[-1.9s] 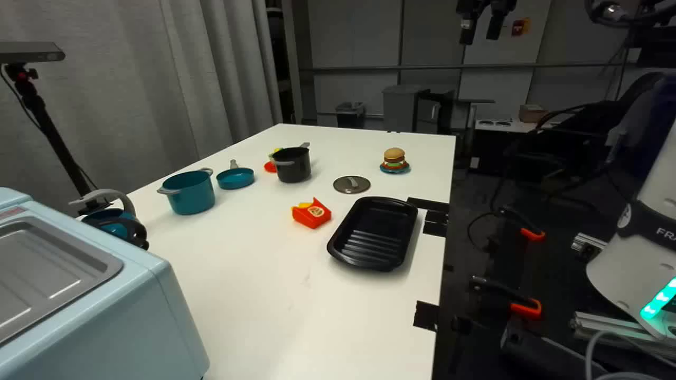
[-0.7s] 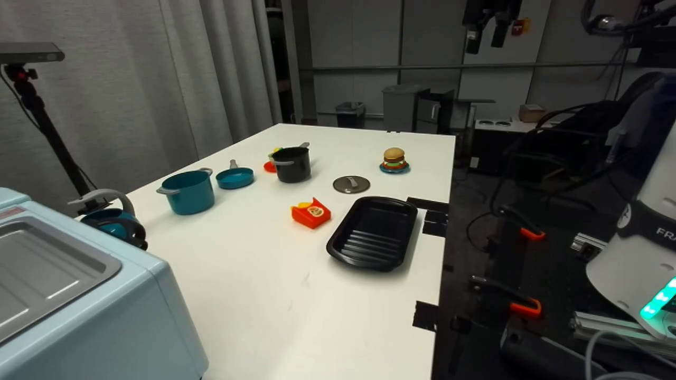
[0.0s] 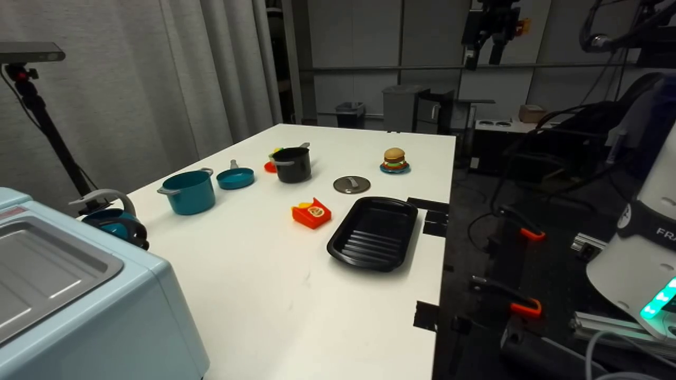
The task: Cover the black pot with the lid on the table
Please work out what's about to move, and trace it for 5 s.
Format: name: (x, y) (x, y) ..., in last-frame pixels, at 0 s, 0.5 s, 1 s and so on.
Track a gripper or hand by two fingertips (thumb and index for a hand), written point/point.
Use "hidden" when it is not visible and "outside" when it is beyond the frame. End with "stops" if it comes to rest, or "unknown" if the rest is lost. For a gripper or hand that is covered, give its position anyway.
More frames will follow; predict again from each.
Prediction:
gripper: (493, 63)/(471, 69) (488, 68)/(466, 74) (449, 82)/(424, 85) (418, 101)/(394, 106) (404, 129)/(380, 136) (398, 136)/(373, 144) (396, 139)/(371, 147) (377, 151)/(351, 159) (368, 159)/(343, 167) (365, 165)/(341, 173) (363, 176)/(344, 183)

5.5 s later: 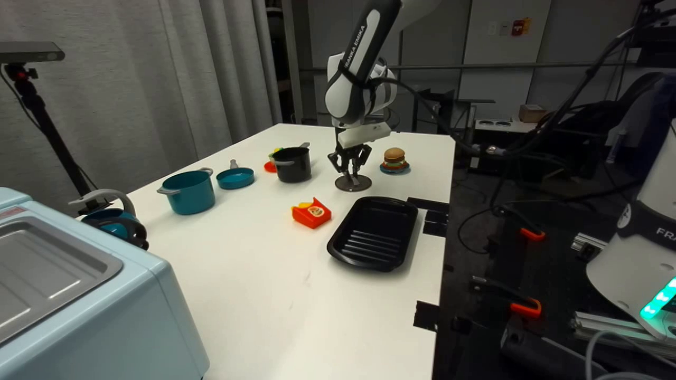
dark lid with gray handle: (353, 183) (340, 165) (327, 148) (311, 135) (294, 139) (287, 150) stops
human hand: outside outside outside (650, 68)/(644, 74) (629, 68)/(625, 77) (622, 74)/(620, 83) (628, 72)/(625, 82) (665, 70)/(659, 78) outside outside outside
gripper: (355, 177)/(348, 179) (350, 172)/(346, 173) (338, 144)/(334, 145) (314, 129)/(310, 129) (297, 134)/(292, 134) (291, 146)/(286, 145) (292, 146)/(286, 146) (302, 142)/(280, 141) (315, 129)/(288, 126) stops

